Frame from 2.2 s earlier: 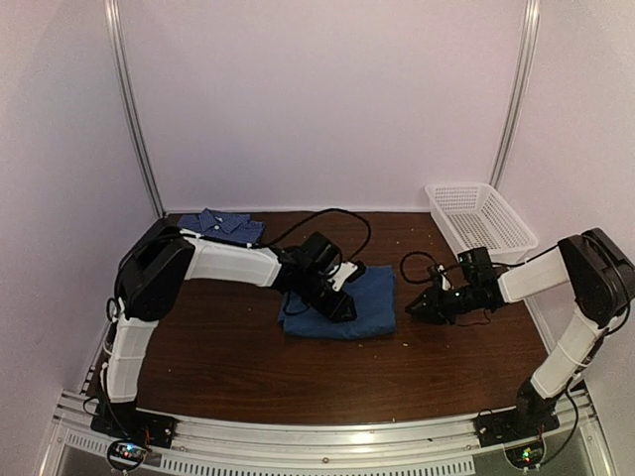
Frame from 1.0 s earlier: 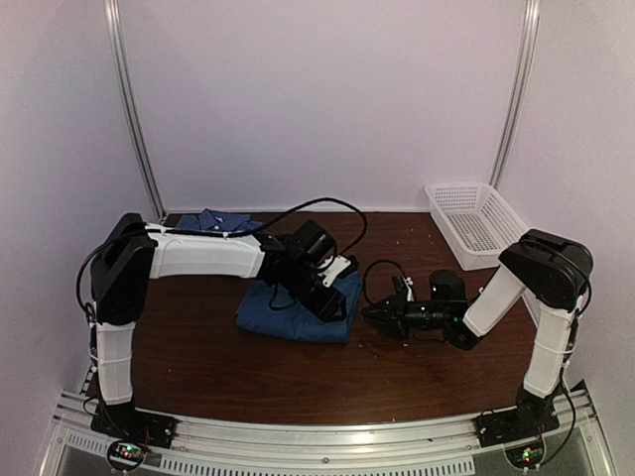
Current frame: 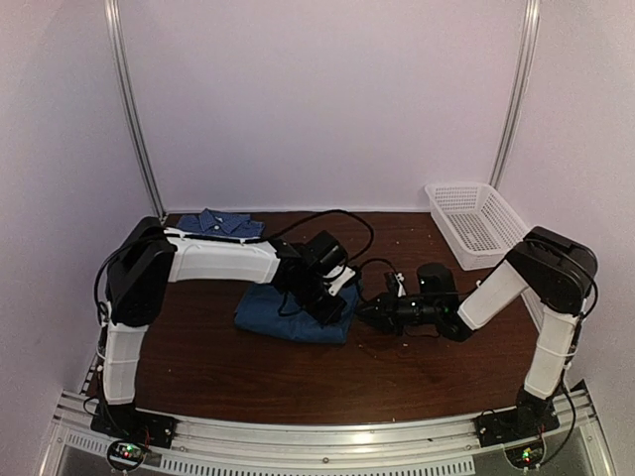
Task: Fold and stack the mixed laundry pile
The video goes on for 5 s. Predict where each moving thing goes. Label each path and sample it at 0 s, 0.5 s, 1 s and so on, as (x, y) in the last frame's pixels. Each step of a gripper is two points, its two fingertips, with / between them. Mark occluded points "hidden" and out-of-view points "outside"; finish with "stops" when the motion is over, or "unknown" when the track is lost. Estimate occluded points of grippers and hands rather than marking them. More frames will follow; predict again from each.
folded blue T-shirt: (299, 305) (295, 303) (295, 304) (295, 304) (295, 304) (297, 304) (301, 305) (305, 307) (310, 309) stops
robot's left gripper: (335, 319)/(337, 320) (328, 314)/(336, 318) (332, 311)/(332, 312) (329, 309)/(329, 309) (329, 309)/(329, 309) (327, 308)/(329, 308) (264, 289)/(274, 289) (256, 298)/(265, 299) (256, 306)/(264, 306) (260, 312)/(260, 312) (256, 306)/(256, 306)
robot's right gripper: (354, 311)/(357, 316) (346, 309)/(349, 314) (343, 317)/(346, 322) (334, 313)/(337, 318) (329, 312)/(334, 321) (328, 317)/(328, 317) (346, 326)/(346, 326) (350, 330)/(350, 331) (350, 331)/(350, 331) (350, 330)/(351, 330) (357, 326)/(357, 326)

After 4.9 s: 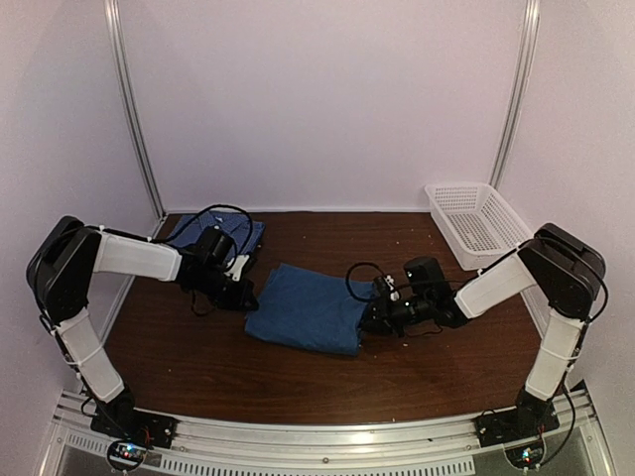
robot's left gripper: (256, 306)/(256, 306) (255, 305)/(255, 305) (256, 307)/(263, 307) (245, 313)/(259, 314) (281, 257)/(294, 257) (273, 268)/(285, 267) (319, 254)/(334, 267) (353, 319)/(359, 340) (356, 323)/(360, 346) (360, 313)/(363, 334) (361, 335)/(362, 343)
robot's right gripper: (355, 324)/(355, 324) (366, 326)/(366, 326) (363, 333)/(363, 334) (378, 312)/(387, 318) (365, 275)/(371, 278) (354, 271)/(360, 274) (378, 265)/(387, 272) (394, 288)/(403, 298) (391, 288)/(400, 300) (391, 294)/(400, 309) (381, 299)/(392, 315)

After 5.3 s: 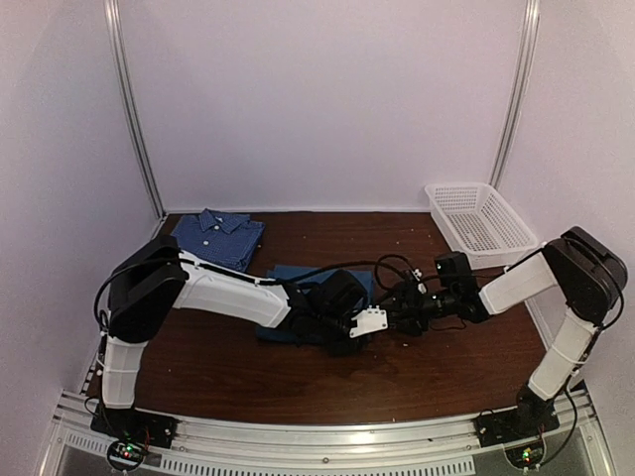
folded blue T-shirt: (316, 304) (317, 306) (317, 307) (323, 306) (364, 273) (404, 238) (362, 290) (320, 314) (303, 317) (311, 319) (316, 325)
robot's left gripper: (363, 337)/(363, 338) (367, 328)/(367, 329) (366, 328)/(366, 329) (361, 327)/(362, 338) (298, 273)/(318, 305) (223, 246)/(256, 258) (172, 251)/(207, 247) (170, 261)/(204, 252) (252, 300)/(276, 302) (248, 311)/(271, 307) (255, 289)/(275, 288)
robot's right gripper: (372, 305)/(385, 324) (360, 301)/(370, 321) (350, 296)/(355, 308) (348, 296)/(349, 297) (372, 249)/(373, 249) (407, 179)/(408, 179) (320, 312)/(321, 311) (258, 302)/(275, 295) (321, 262)/(330, 263) (347, 321)/(356, 322) (350, 300)/(360, 301)

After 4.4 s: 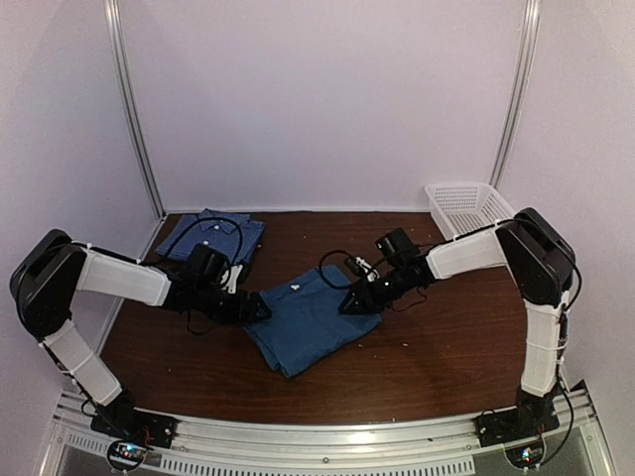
folded blue T-shirt: (310, 318) (315, 324) (320, 325) (325, 324) (329, 323) (328, 321) (327, 319) (329, 316) (325, 316) (315, 302) (287, 262)
robot's left gripper: (248, 317)/(270, 315) (252, 288)/(274, 285) (268, 337)/(281, 337) (241, 321)/(256, 318) (227, 305)/(246, 295) (225, 312)/(244, 301) (226, 318)/(245, 305) (244, 319)/(263, 303) (276, 322)/(293, 302) (291, 300)/(293, 299) (262, 245)/(264, 246)
robot's right gripper: (340, 312)/(348, 313) (354, 314)/(364, 315) (347, 315)/(357, 316) (363, 307)/(374, 309) (289, 325)/(298, 314) (283, 371)/(291, 357) (281, 358)/(282, 357) (283, 326)/(284, 325) (272, 328)/(272, 327) (268, 330)/(278, 317) (335, 286)/(349, 277)

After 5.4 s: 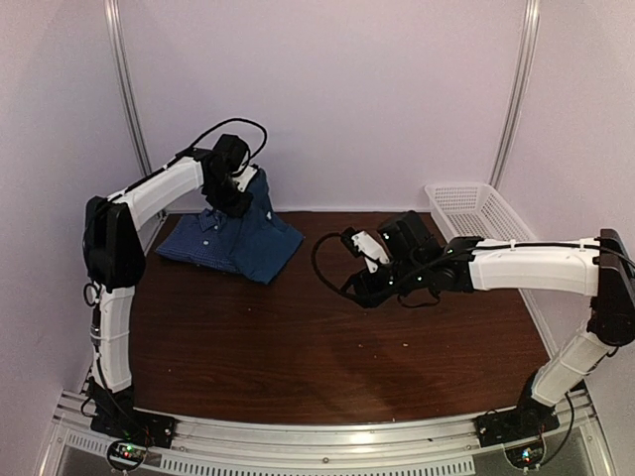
folded blue T-shirt: (257, 235) (252, 230) (246, 229) (239, 230) (231, 232) (224, 234) (216, 236) (207, 238) (199, 240) stops
robot's left gripper: (239, 213)/(241, 214) (239, 201)/(241, 202) (237, 195)/(238, 196) (217, 194)/(219, 195) (205, 213)/(207, 214) (191, 230)/(193, 231) (186, 205)/(188, 206) (178, 236)/(180, 236) (145, 230)/(168, 231) (170, 232)/(192, 233) (158, 246)/(183, 243)
robot's right gripper: (342, 293)/(354, 285) (341, 292)/(352, 286) (340, 296)/(350, 290) (339, 300)/(348, 294) (336, 301)/(345, 296) (334, 305)/(343, 299) (333, 305)/(342, 300) (333, 305)/(341, 300) (333, 306)/(342, 301) (333, 301)/(344, 296) (348, 289)/(363, 284)

